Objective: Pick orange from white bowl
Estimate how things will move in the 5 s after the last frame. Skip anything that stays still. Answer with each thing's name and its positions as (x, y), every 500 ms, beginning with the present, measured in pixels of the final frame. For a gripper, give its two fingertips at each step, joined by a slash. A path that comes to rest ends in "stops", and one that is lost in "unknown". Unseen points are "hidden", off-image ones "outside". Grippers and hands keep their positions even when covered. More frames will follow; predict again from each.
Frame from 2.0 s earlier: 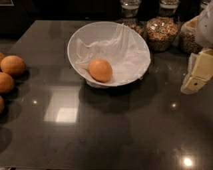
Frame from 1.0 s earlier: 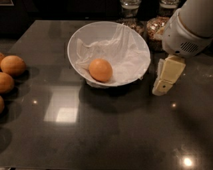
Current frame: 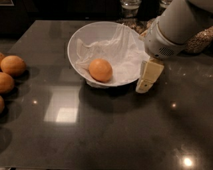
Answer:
robot gripper with cream fingers: (140, 91)/(140, 38) (124, 82)/(127, 33) (116, 78)/(118, 33) (112, 76)/(111, 36) (109, 73)/(107, 43) (106, 72)/(104, 50) (105, 78)/(102, 52) (103, 80)/(99, 54) (99, 80)/(96, 56) (98, 79)/(94, 58) (98, 79)/(94, 59)

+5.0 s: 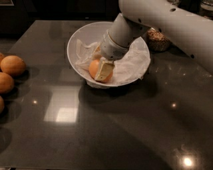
orange: (101, 71) (101, 69) (100, 65) stops
robot gripper with cream fingers: (98, 79)/(94, 59) (98, 74)/(95, 59) (101, 61)/(99, 58) (100, 61)/(98, 58) (98, 63)/(96, 59) (98, 70)/(94, 54) (102, 77)/(94, 40) (102, 74)/(97, 44) (103, 75)/(98, 46) (103, 75)/(100, 48) (102, 76)/(100, 51)

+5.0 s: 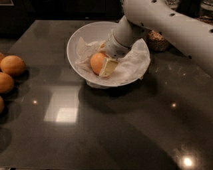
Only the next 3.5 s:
orange: (101, 64) (101, 64) (101, 64) (99, 62) (101, 59) (107, 52) (116, 44) (122, 41)
robot gripper with cream fingers: (102, 76)/(100, 51) (102, 76)/(99, 52) (102, 76)/(99, 52) (99, 73)/(97, 50) (102, 70)/(98, 47) (109, 64)/(105, 40) (118, 56)/(114, 31) (123, 54)/(118, 27)

